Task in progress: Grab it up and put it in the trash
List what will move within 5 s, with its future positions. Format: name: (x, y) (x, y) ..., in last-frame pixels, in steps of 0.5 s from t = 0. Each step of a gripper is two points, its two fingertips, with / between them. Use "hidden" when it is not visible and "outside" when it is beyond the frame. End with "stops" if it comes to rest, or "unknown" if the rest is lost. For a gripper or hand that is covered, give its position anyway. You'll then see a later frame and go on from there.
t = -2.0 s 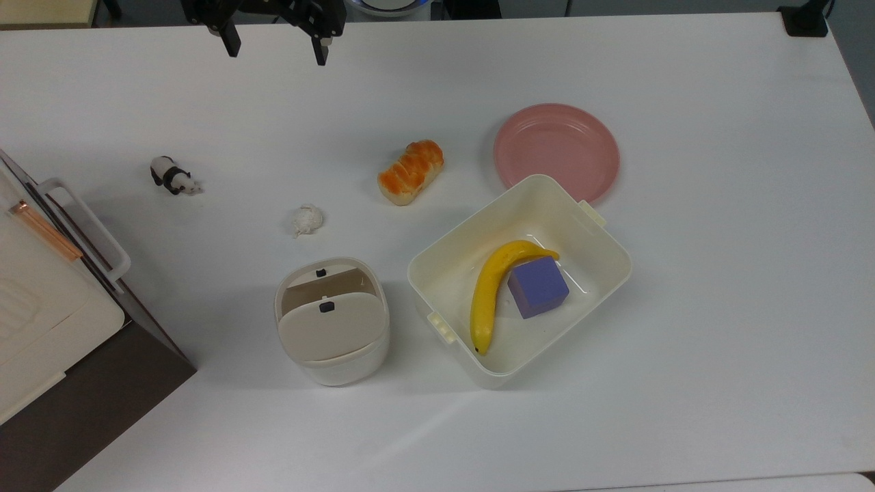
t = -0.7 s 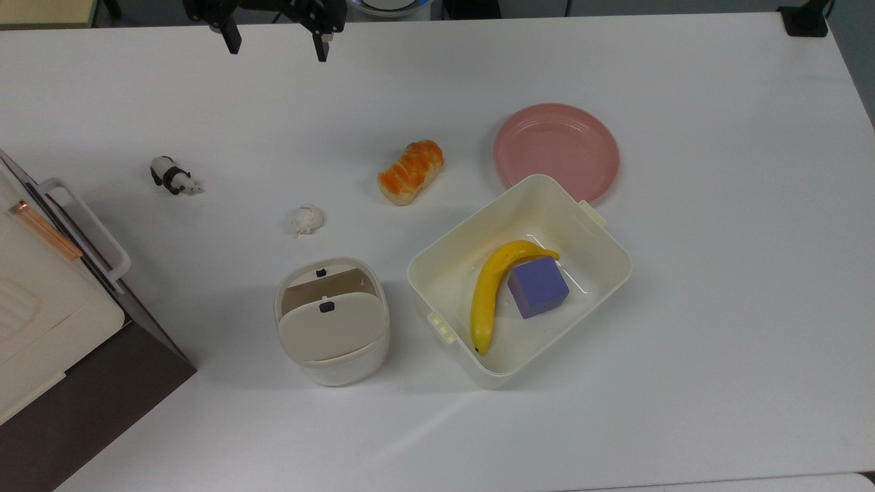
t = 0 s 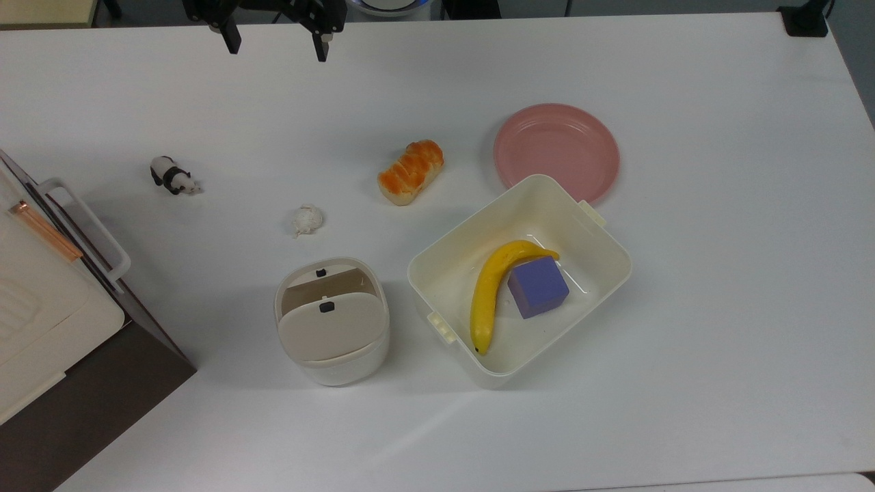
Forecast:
gripper: (241, 52)/(320, 58) (240, 52)/(320, 58) (240, 52)/(320, 58) (240, 52)/(320, 58) (240, 52)/(320, 58) (247, 56)/(326, 61) (289, 116)/(364, 119) (309, 188)/(376, 202) (301, 184)/(362, 197) (303, 186)/(360, 197) (280, 192)/(335, 206)

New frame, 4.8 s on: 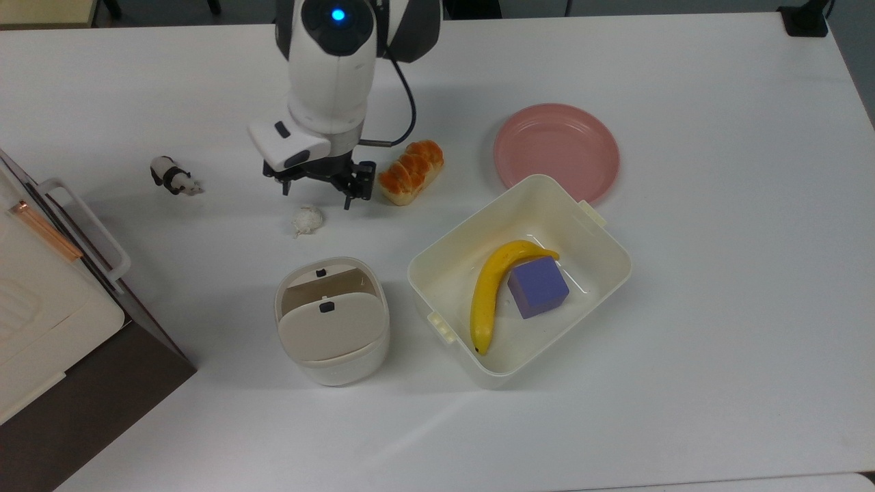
crumpled white paper ball: (308, 220) (308, 220) (304, 221) (301, 224) (297, 218) (292, 212) (293, 238) (289, 268) (302, 283) hidden hidden
gripper: (290, 191)/(345, 204) (277, 195)/(332, 208) (281, 208)/(328, 220) (297, 216)/(311, 220) (293, 217)/(302, 219) (292, 194)/(303, 197) (295, 228)/(305, 231) (298, 263)/(307, 268) (305, 273)/(314, 278) (310, 272)/(348, 294) (295, 241)/(348, 259)

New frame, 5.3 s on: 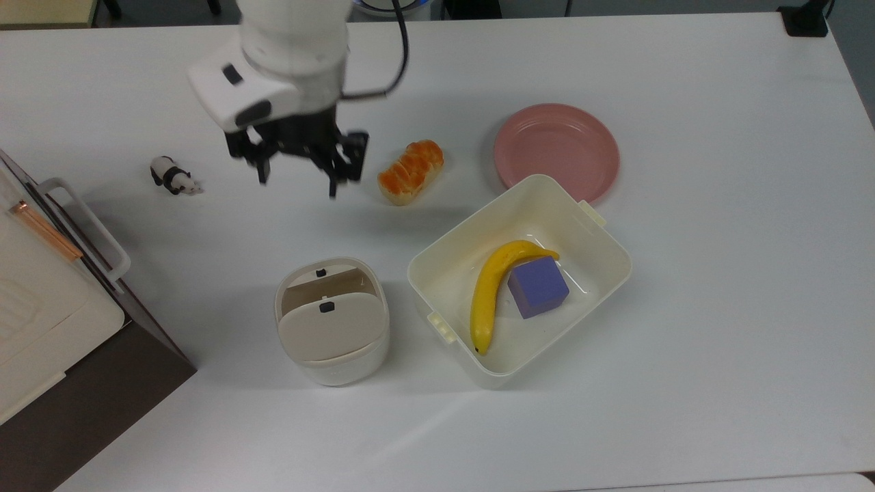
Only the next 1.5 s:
gripper: (267, 178)/(330, 190) (230, 91)/(308, 97) (233, 85)/(312, 89) (219, 47)/(301, 53)

